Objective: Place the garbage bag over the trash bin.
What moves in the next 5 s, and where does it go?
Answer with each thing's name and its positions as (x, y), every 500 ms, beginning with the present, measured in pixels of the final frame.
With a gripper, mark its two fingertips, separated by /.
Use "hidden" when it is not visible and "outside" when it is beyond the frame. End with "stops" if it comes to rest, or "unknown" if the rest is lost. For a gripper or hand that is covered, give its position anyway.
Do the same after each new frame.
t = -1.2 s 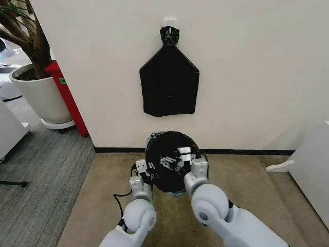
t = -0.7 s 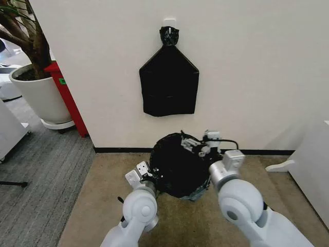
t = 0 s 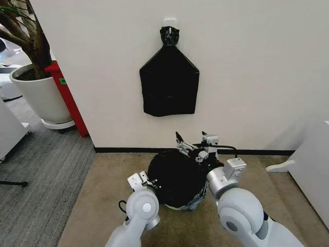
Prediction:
robot's left gripper: (153, 183)/(153, 183) (158, 185)/(158, 185) (149, 188)/(157, 183) (139, 182)/(156, 173) (133, 176)/(152, 168) (134, 175)/(153, 167) (134, 177)/(152, 170) stops
robot's right gripper: (200, 131)/(179, 132) (196, 133)/(175, 135) (194, 134)/(172, 135) (191, 134)/(169, 136) (205, 133)/(183, 133) (227, 177)/(208, 172) (237, 185)/(216, 178) (232, 196)/(211, 190) (228, 195)/(207, 189) (224, 198)/(204, 193) (218, 199)/(199, 194)

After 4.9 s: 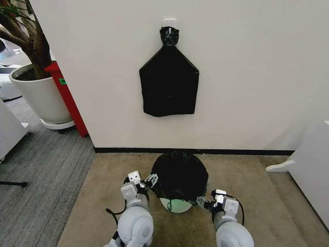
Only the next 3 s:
robot's left gripper: (134, 179)/(152, 171) (134, 179)/(152, 171) (134, 179)/(152, 172) (135, 179)/(153, 172) (125, 160)/(145, 156) (107, 145)/(126, 145) (112, 152)/(130, 151)
robot's right gripper: (219, 199)/(200, 193) (217, 201)/(198, 196) (215, 204)/(197, 198) (222, 200)/(202, 195) (244, 158)/(223, 154) (225, 132)/(205, 134) (231, 137)/(211, 138)

